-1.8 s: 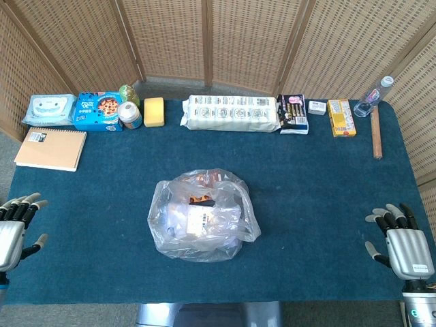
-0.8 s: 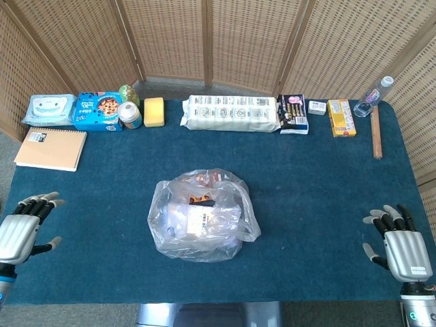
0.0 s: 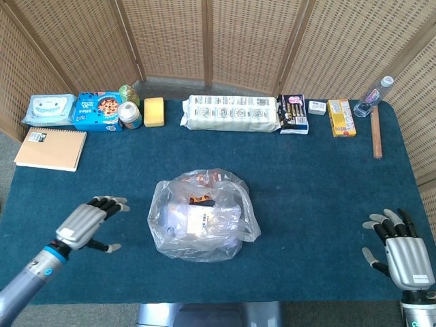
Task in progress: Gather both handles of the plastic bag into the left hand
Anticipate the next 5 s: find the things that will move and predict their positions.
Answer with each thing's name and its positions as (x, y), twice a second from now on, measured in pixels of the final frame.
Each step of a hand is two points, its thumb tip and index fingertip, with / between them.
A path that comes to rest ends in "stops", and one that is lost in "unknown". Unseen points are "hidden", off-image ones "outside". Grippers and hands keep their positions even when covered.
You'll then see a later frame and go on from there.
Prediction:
left robot hand: (120, 246)/(129, 209) (153, 250)/(162, 209) (172, 248)/(183, 210) (179, 241)/(191, 201) (178, 239)/(189, 200) (186, 232)/(196, 193) (189, 223)/(200, 186) (173, 207)/(192, 178) (166, 206)/(183, 178) (182, 198)/(198, 171) (187, 178)/(206, 158)
right robot hand: (364, 249)/(363, 225) (355, 250)/(352, 227) (352, 251)/(349, 228) (351, 251)/(347, 228) (350, 251)/(347, 228) (351, 251)/(348, 228) stops

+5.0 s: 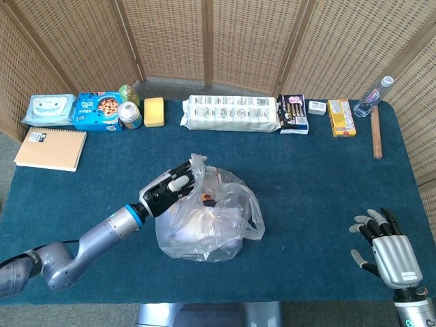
left robot hand: (187, 178)/(206, 158) (160, 173)/(184, 161) (166, 172)/(188, 164) (175, 166)/(202, 161) (174, 158)/(201, 157) (166, 163)/(181, 160) (165, 169)/(172, 160) (174, 174)/(176, 163) (176, 172)/(178, 162) (184, 172)/(186, 161) (188, 170)/(190, 159)
right robot hand: (353, 250)/(350, 230) (352, 250)/(350, 230) (352, 250)/(350, 230) (352, 251)/(351, 231) (353, 251)/(352, 231) (348, 245)/(346, 225) (337, 236)/(334, 216) (325, 230)/(319, 204) (323, 227)/(317, 193) (313, 224)/(307, 186) (293, 222)/(285, 184)

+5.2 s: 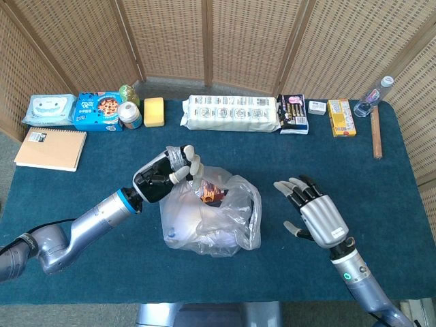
left robot hand: (188, 169)/(190, 158) (184, 164)/(185, 153) (188, 165)/(190, 155) (190, 165)/(192, 155) (192, 168)/(193, 158) (189, 171)/(191, 161) (187, 174)/(189, 163) (187, 175)/(189, 165) (187, 178)/(190, 169) (189, 187)/(194, 173) (172, 163)/(202, 171)
right robot hand: (285, 222)/(275, 184) (260, 222)/(246, 185) (249, 220)/(236, 186) (241, 221)/(233, 191) (244, 216)/(244, 196) (251, 205)/(257, 192) (254, 195)/(261, 172) (254, 192)/(256, 149) (251, 188)/(254, 138) (250, 184)/(251, 130) (250, 180)/(253, 127)

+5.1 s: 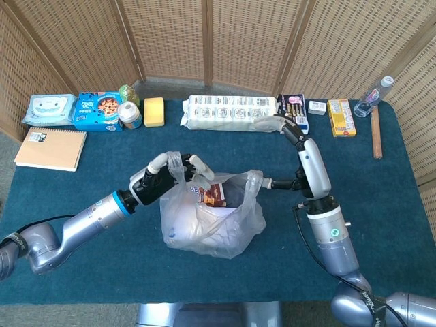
left robot hand: (167, 156)/(203, 170) (168, 160)/(213, 175) (179, 166)/(224, 182) (186, 168)/(230, 185) (191, 170)/(236, 186) (200, 173)/(245, 191) (211, 180)/(254, 200) (205, 176)/(250, 198) (193, 160)/(242, 180) (187, 151)/(237, 170) (182, 144)/(234, 164)
right robot hand: (250, 180)/(253, 127) (247, 177)/(250, 123) (239, 178)/(242, 125) (232, 181)/(234, 127) (229, 178)/(232, 125) (225, 178)/(228, 123) (219, 174)/(220, 122) (223, 164)/(222, 114) (234, 162)/(235, 116) (240, 168)/(241, 125) (256, 169)/(258, 125)

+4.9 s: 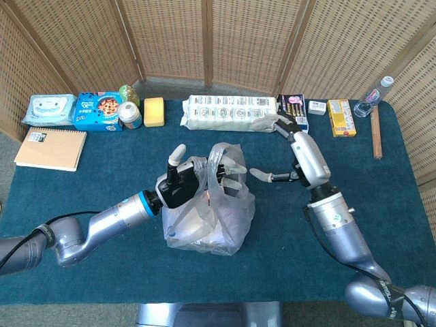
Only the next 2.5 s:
translucent plastic bag of groceries: (210, 204) (209, 201) (208, 198) (208, 195) (209, 191) (221, 178)
left robot hand: (183, 146)/(235, 165) (178, 138)/(232, 158) (174, 128)/(223, 149) (195, 143)/(210, 151) (218, 155)/(196, 157) (225, 138)/(196, 143)
right robot hand: (251, 170)/(251, 127) (279, 162)/(285, 119) (309, 147)/(322, 108) (320, 151)/(328, 125) (315, 173)/(321, 158) (319, 180)/(324, 166)

